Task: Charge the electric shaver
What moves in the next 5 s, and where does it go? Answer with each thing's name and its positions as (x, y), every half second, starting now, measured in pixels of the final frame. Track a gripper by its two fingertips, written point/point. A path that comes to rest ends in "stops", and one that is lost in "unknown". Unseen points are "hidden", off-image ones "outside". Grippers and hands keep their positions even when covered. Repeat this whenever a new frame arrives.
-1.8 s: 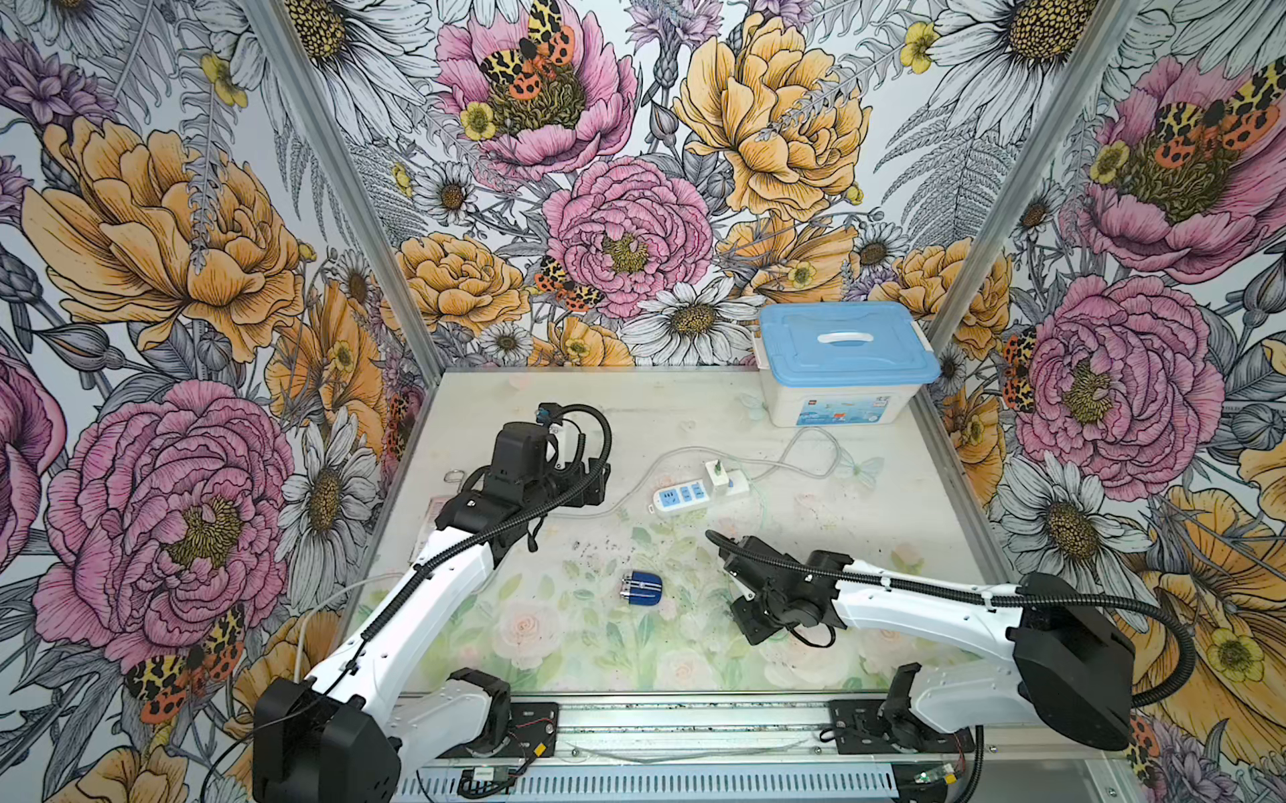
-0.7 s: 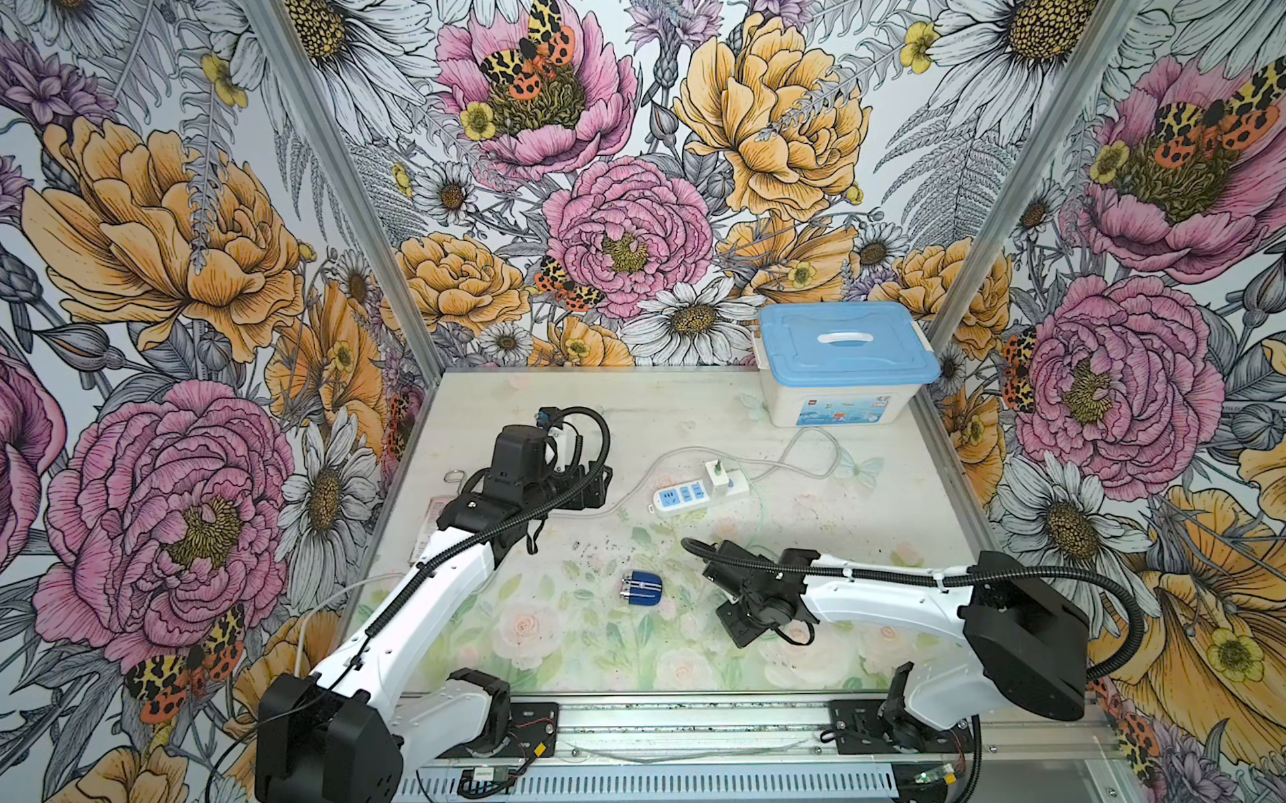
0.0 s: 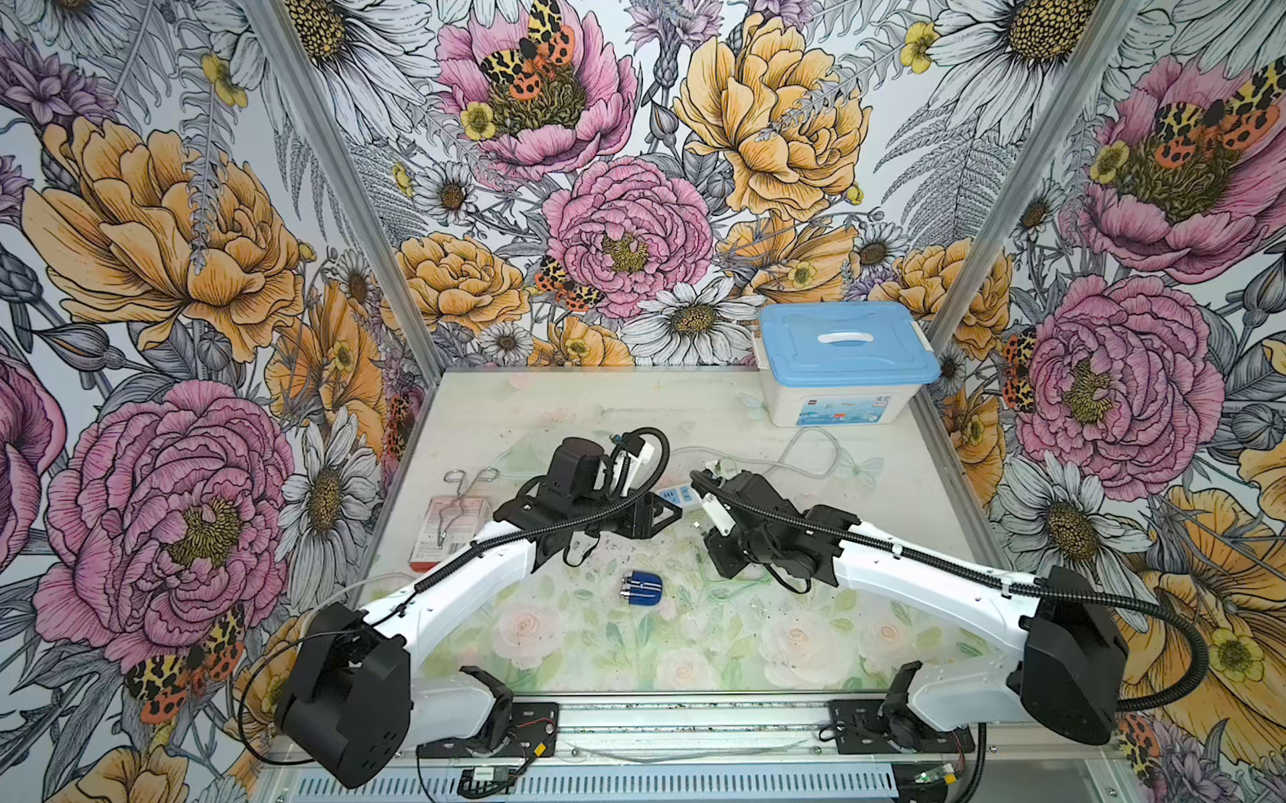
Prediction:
robot's left gripper: (662, 508)/(680, 513) (677, 513)/(694, 519) (682, 515)/(696, 521) (666, 500)/(685, 507) (672, 494)/(686, 500) (680, 498)/(688, 502) stops
robot's right gripper: (708, 540)/(709, 539) (703, 527)/(704, 526) (696, 522)/(697, 521) (696, 521)/(697, 520) (692, 521)/(693, 520) stops

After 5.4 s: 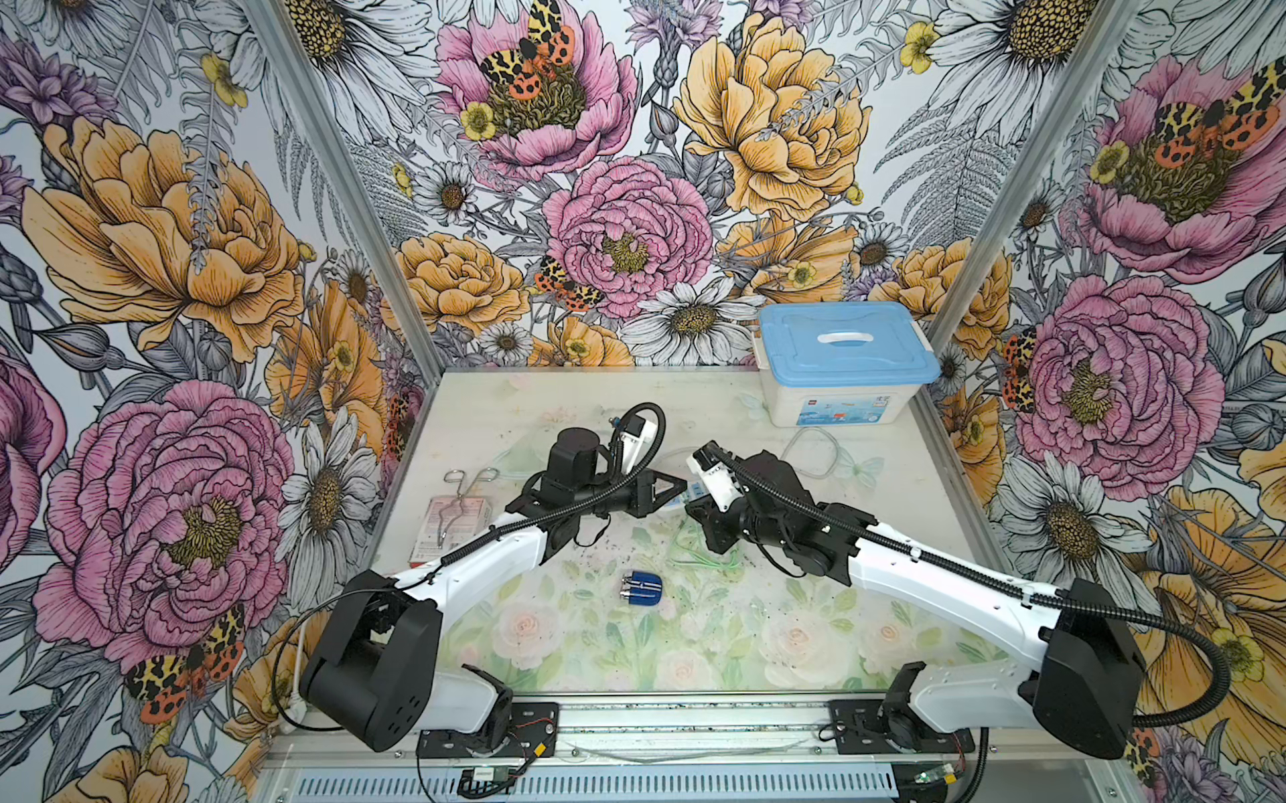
robot's right gripper: (688, 509)/(689, 508) (687, 510)/(688, 509) (689, 507)/(690, 506) (689, 503)/(690, 502) (690, 502)/(691, 502) (691, 502)/(692, 501) (702, 497)/(717, 486) (691, 530)/(697, 519) stops

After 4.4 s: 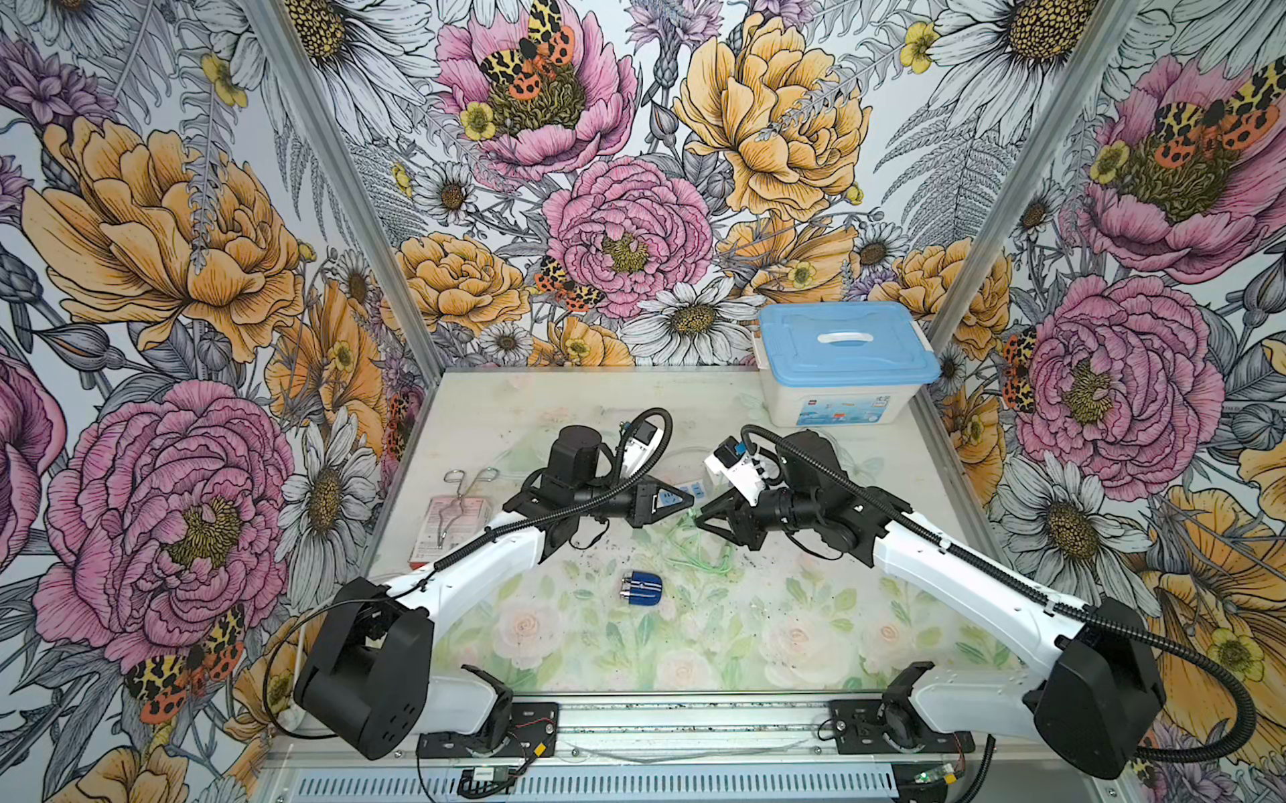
robot's left gripper: (692, 501)/(693, 501) (695, 500)/(695, 500) (695, 500)/(696, 500) (697, 500)/(697, 500) (693, 496)/(699, 501) (633, 477)/(664, 499) (634, 551)/(651, 601) (639, 565)/(640, 615) (633, 564)/(632, 612) (639, 574)/(639, 613) (644, 567)/(649, 598)
robot's right gripper: (697, 522)/(704, 512) (695, 519)/(700, 511) (695, 518)/(698, 513) (694, 514)/(697, 511) (697, 509)/(699, 507) (712, 529)/(714, 527) (724, 534)/(726, 533) (735, 539)/(737, 538) (735, 536)/(737, 535) (734, 532)/(736, 530) (729, 541)/(731, 540)

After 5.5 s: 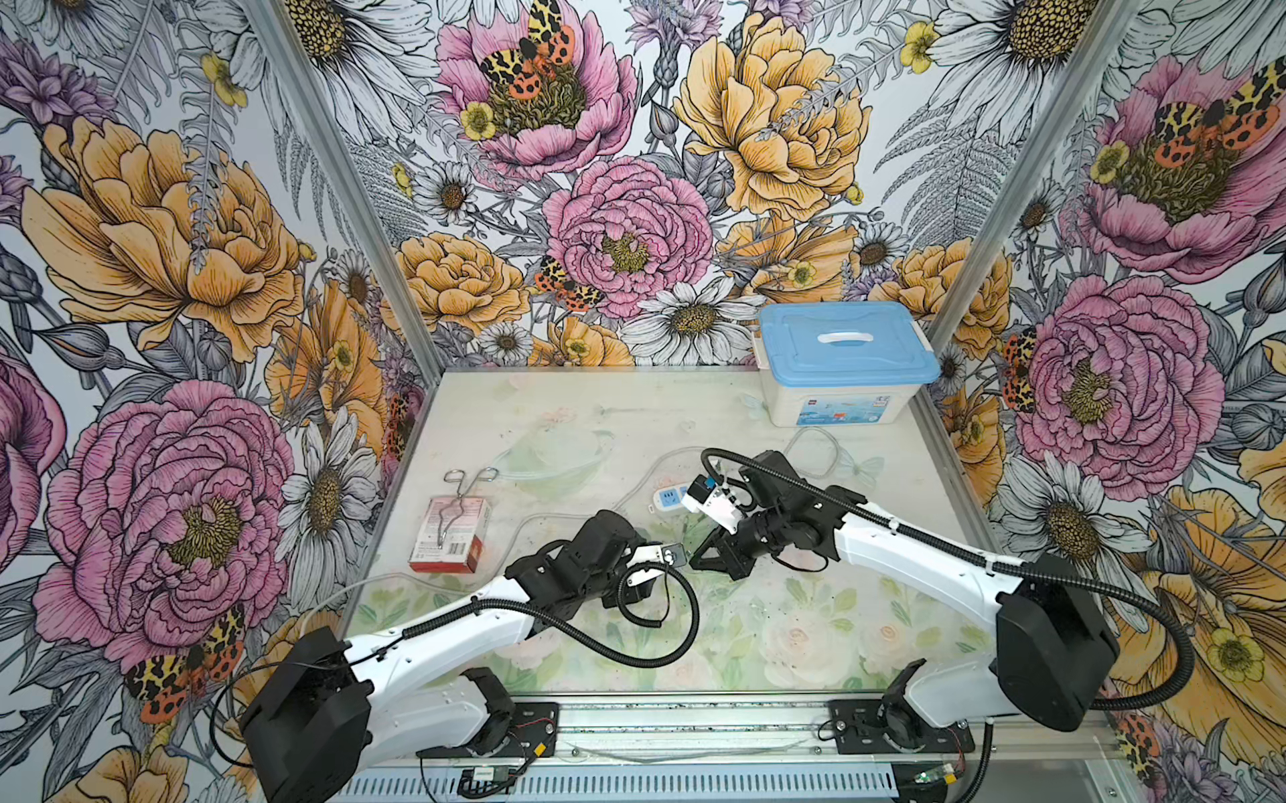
blue electric shaver: (643, 566) (655, 562) (659, 562) (660, 563) (664, 567) (668, 569) (670, 573) (676, 579) stops
robot's left gripper: (643, 543)/(651, 576) (653, 548)/(657, 582) (658, 549)/(660, 583) (658, 548)/(659, 582) (664, 551)/(659, 584) (667, 550)/(660, 581) (670, 553)/(661, 584) (677, 564)/(665, 594) (681, 565)/(669, 596) stops
robot's right gripper: (693, 563)/(695, 561) (689, 576)/(690, 574) (686, 577)/(687, 576) (686, 580)/(687, 578) (689, 587)/(690, 586) (691, 588)/(692, 586) (693, 590)/(694, 588) (698, 599)/(699, 598) stops

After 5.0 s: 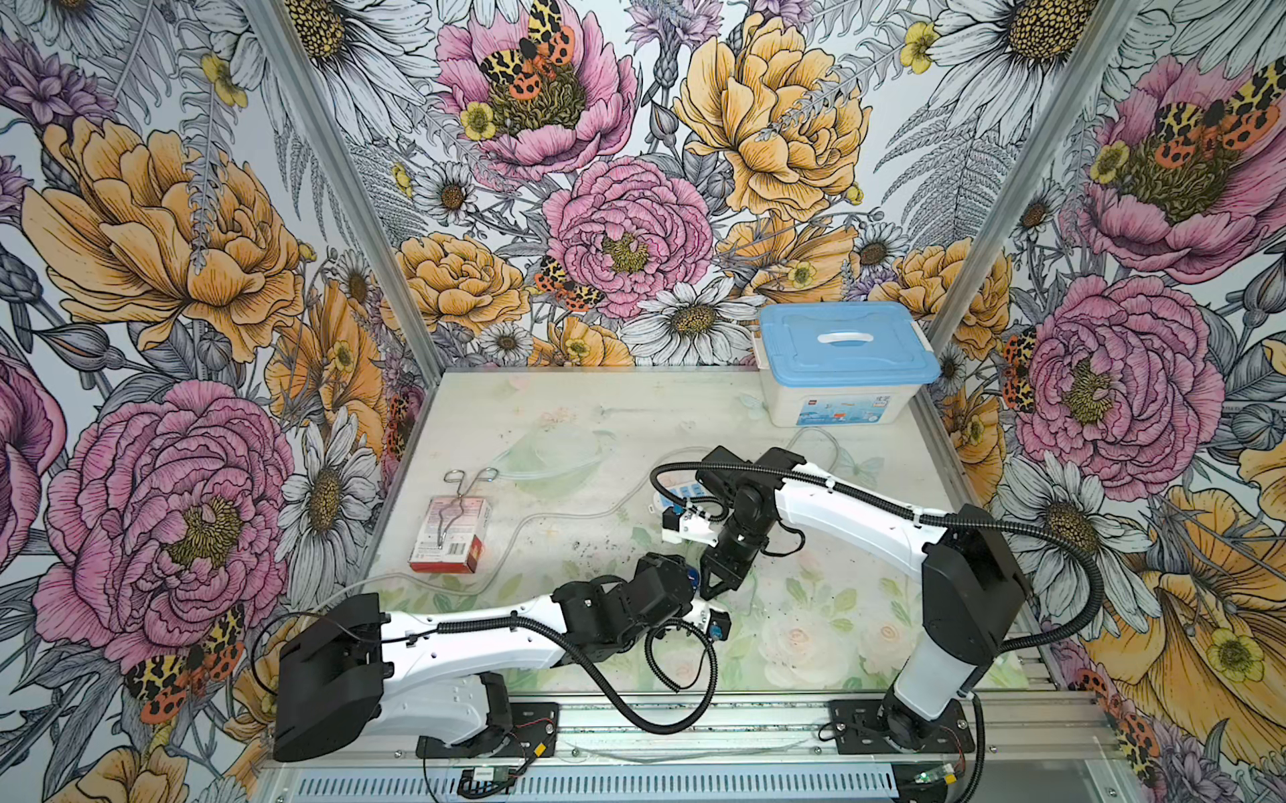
robot's left gripper: (684, 561)/(675, 592) (688, 557)/(682, 588) (686, 559)/(684, 591) (684, 555)/(685, 589) (684, 558)/(684, 592) (686, 560)/(687, 594) (688, 564)/(689, 598) (682, 555)/(684, 588) (673, 544)/(677, 578) (661, 572)/(661, 607) (677, 593)/(675, 627)
robot's right gripper: (703, 596)/(704, 594) (708, 590)/(709, 588) (708, 588)/(709, 586) (706, 582)/(707, 580) (705, 585)/(706, 584) (706, 586)/(707, 584) (705, 590)/(706, 589) (702, 580)/(703, 579) (694, 558)/(701, 549) (737, 525)/(752, 516) (791, 498)/(810, 495)

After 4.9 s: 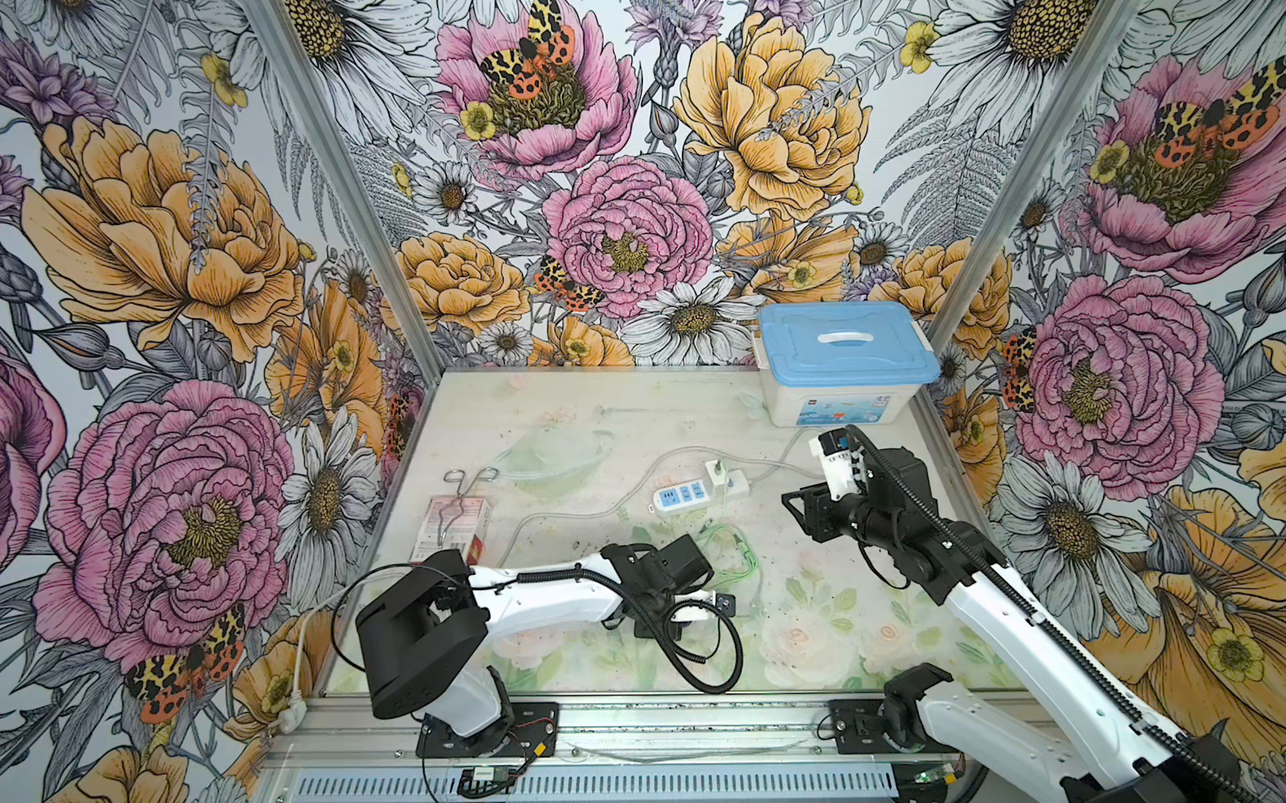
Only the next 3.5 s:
robot's left gripper: (673, 594)/(670, 628) (675, 595)/(674, 628) (675, 578)/(675, 634) (640, 498)/(666, 552) (481, 490)/(538, 480) (475, 481)/(528, 472) (473, 470)/(524, 461) unknown
robot's right gripper: (783, 498)/(802, 493) (811, 491)/(829, 491) (813, 484)/(833, 484) (815, 487)/(857, 490) (856, 492)/(911, 504) (863, 469)/(917, 484) (852, 458)/(905, 469) unknown

